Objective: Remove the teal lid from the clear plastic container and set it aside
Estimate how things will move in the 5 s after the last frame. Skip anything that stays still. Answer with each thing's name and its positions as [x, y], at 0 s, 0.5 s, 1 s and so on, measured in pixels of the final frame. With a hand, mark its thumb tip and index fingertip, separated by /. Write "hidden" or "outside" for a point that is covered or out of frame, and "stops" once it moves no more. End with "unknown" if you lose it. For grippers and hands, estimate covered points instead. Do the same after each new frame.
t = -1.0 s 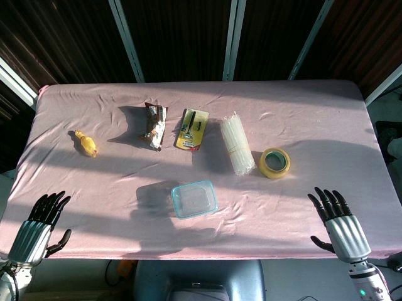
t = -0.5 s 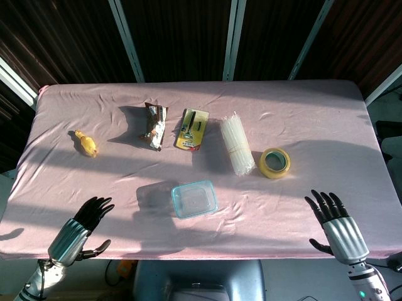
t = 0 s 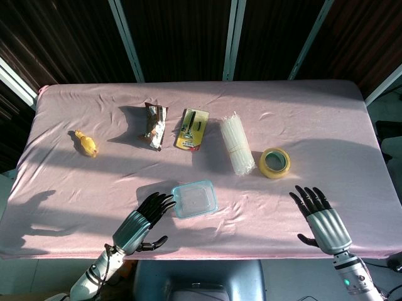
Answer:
teal plastic lid: [195, 199] [195, 199] [195, 199] [194, 199] [199, 204] [203, 208] [203, 210] stops
clear plastic container: [195, 201] [195, 201] [195, 201] [194, 201] [199, 205] [203, 209] [203, 210] [203, 211] stops
left robot hand: [166, 237]/[175, 203] [188, 222]/[196, 189] [194, 217]/[203, 185] [193, 217]/[201, 184] [196, 222]/[206, 189] [199, 226]/[210, 193] [200, 228]/[210, 195] [200, 228]/[210, 196] [200, 229]/[210, 197] stops
right robot hand: [298, 235]/[290, 193] [306, 233]/[301, 189] [314, 231]/[310, 187] [309, 231]/[303, 187] [281, 226]/[271, 194] [248, 223]/[238, 206] [230, 224]/[223, 214] [224, 225]/[219, 216] [222, 226]/[218, 217] [222, 225]/[218, 217] [219, 224]/[215, 215]

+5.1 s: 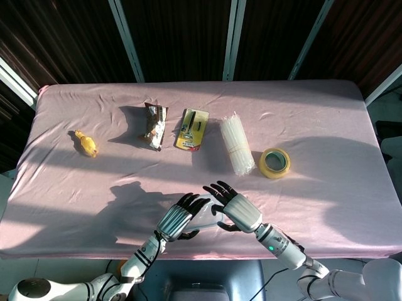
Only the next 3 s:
teal plastic lid: [202, 212] [202, 208] [204, 204] [215, 196] [242, 185] [237, 197] [234, 198]
clear plastic container: [202, 214] [199, 215] [194, 217] stops
bundle of white straws: [237, 145] [237, 145] [237, 145] [237, 145] [235, 145] [223, 149] [210, 152]
left robot hand: [199, 231]/[210, 200] [198, 229]/[210, 199] [195, 226]/[207, 196] [187, 225]/[198, 195] [170, 226]/[179, 196] [148, 227]/[154, 196] [126, 228]/[130, 197]
right robot hand: [218, 223]/[214, 214] [214, 223]/[219, 221] [213, 219]/[220, 218] [224, 211]/[231, 211] [252, 200]/[255, 198] [254, 214]/[244, 196] [269, 219]/[252, 186]

